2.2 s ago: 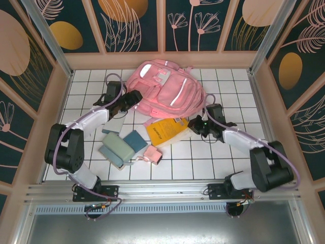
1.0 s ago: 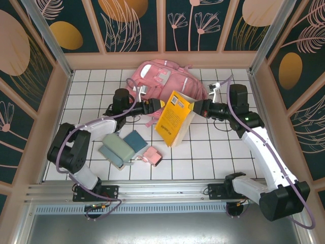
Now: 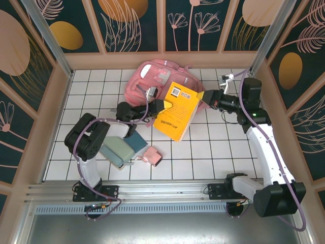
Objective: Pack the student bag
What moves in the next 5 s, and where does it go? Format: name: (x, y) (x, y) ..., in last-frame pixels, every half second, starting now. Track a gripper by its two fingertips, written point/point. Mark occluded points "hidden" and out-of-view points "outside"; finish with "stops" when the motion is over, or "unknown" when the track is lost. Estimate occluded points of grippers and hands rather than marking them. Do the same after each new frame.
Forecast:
yellow book: (177, 111) (177, 110) (160, 131) (156, 136) (156, 136) (156, 135) (155, 135) (223, 97) (234, 105) (231, 109) (229, 111)
robot's left gripper: (173, 109)/(171, 106) (171, 106)/(170, 106) (160, 93)/(164, 94) (159, 96)/(159, 96) (156, 98)/(157, 98) (126, 99)/(135, 96) (120, 98)/(130, 96) (151, 85)/(163, 85) (174, 88)/(190, 91) (176, 92)/(190, 96) (181, 96)/(187, 98)
robot's right gripper: (199, 95)/(199, 95) (204, 95)/(208, 99) (209, 99)/(218, 102) (187, 109)/(195, 109) (179, 111)/(190, 111) (153, 123)/(166, 119) (152, 131)/(154, 130) (221, 92)/(223, 93) (234, 102)/(236, 104) (232, 105)/(234, 106) (229, 108)/(231, 109)

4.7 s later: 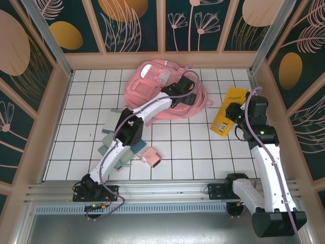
pink backpack: (166, 89) (165, 90) (165, 91) (168, 91) (168, 96) stops
yellow book: (230, 111) (229, 112) (227, 110) (227, 106) (210, 107) (194, 100) (180, 91) hidden hidden hidden hidden
robot's left gripper: (176, 93)/(190, 98) (184, 97)/(185, 97) (182, 94)/(182, 94) (177, 76)/(177, 76) (169, 72)/(169, 72) (168, 73)/(168, 73) (168, 72)/(168, 71) (167, 71)/(168, 70) (166, 69)/(166, 69) (170, 72)/(171, 72) (173, 76)/(173, 76)
robot's right gripper: (230, 107)/(233, 108) (229, 108)/(231, 109) (227, 106)/(229, 108) (230, 100)/(232, 101) (212, 104)/(213, 105) (197, 96)/(197, 98) (183, 85)/(183, 87) (166, 84)/(167, 86) (165, 82)/(170, 90) (193, 81)/(200, 88) (179, 105)/(189, 106)

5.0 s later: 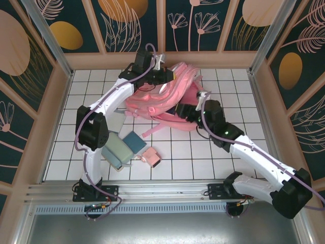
white notebook with grey-blue edges: (115, 122) (115, 122) (114, 121) (114, 121) (114, 121) (114, 121) (113, 120) (113, 119) (113, 119) (113, 115) (116, 82)
robot's left gripper: (173, 76)/(173, 76) (171, 74)/(171, 74) (150, 81)/(158, 79) (96, 105)/(104, 97) (102, 122)/(108, 113) (107, 120)/(110, 111) (105, 119)/(109, 111) (105, 119)/(109, 111) (106, 119)/(110, 111) (98, 113)/(104, 104) (98, 109)/(102, 99)
robot's right gripper: (179, 105)/(189, 106) (149, 136)/(160, 130) (147, 124)/(159, 120) (123, 115)/(133, 115) (117, 121)/(126, 122) (117, 121)/(123, 123) (121, 122)/(121, 122) (119, 119)/(121, 120) (114, 118)/(117, 119) (117, 116)/(117, 116) (120, 85)/(121, 85)

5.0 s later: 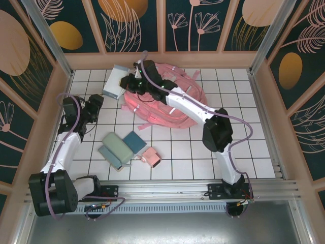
white notebook with grey-blue edges: (116, 82) (118, 85) (120, 88) (122, 91) (123, 88) (143, 88) (157, 91) (167, 95) (182, 94) (224, 93) (237, 97)
robot's left gripper: (98, 109)/(102, 99) (105, 104)/(105, 95) (110, 101)/(109, 92) (112, 97)/(112, 95) (112, 95)/(112, 93) (131, 87)/(131, 86) (148, 93)/(149, 92) (154, 92)/(155, 92) (155, 88)/(158, 88) (174, 90)/(186, 93) (180, 97)/(192, 103)
robot's right gripper: (120, 85)/(121, 85) (124, 85)/(125, 86) (123, 91)/(124, 91) (125, 93)/(126, 93) (132, 92)/(143, 99) (169, 83)/(179, 87) (171, 96)/(180, 99) (173, 96)/(175, 98) (186, 95)/(187, 96) (232, 97)/(233, 98) (238, 104)/(239, 105)

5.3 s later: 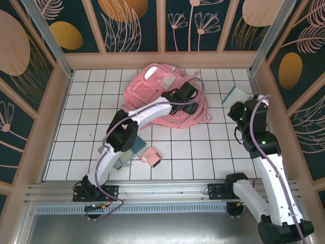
white notebook with grey-blue edges: (237, 101) (233, 101) (232, 100) (221, 102) (205, 107) hidden hidden hidden hidden hidden hidden
robot's left gripper: (179, 99)/(192, 106) (178, 102)/(188, 107) (184, 104)/(184, 104) (168, 74)/(169, 74) (166, 72)/(166, 72) (169, 71)/(169, 71) (164, 68)/(164, 68) (160, 67)/(160, 67) (159, 69)/(159, 69) stops
robot's right gripper: (237, 105)/(239, 106) (234, 106)/(236, 108) (233, 106)/(234, 107) (226, 107)/(228, 108) (196, 108)/(197, 109) (166, 94)/(167, 95) (156, 89)/(164, 97) (170, 96)/(182, 101) (147, 150)/(161, 141) (148, 164)/(160, 153) (148, 162)/(157, 154)

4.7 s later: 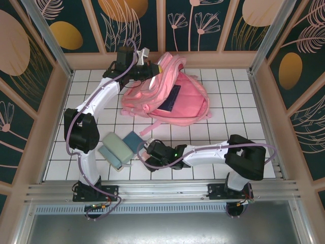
pink pencil sharpener: (151, 157) (150, 158) (152, 153) (173, 124) (197, 105) hidden hidden hidden hidden hidden hidden
robot's right gripper: (148, 162)/(158, 153) (148, 164)/(158, 154) (151, 162)/(159, 154) (180, 121)/(191, 119) (189, 108)/(200, 108) (163, 88)/(173, 89) (166, 89)/(181, 91) (155, 112)/(171, 108) (119, 156)/(129, 145) (110, 167)/(118, 156) (110, 166)/(115, 158)

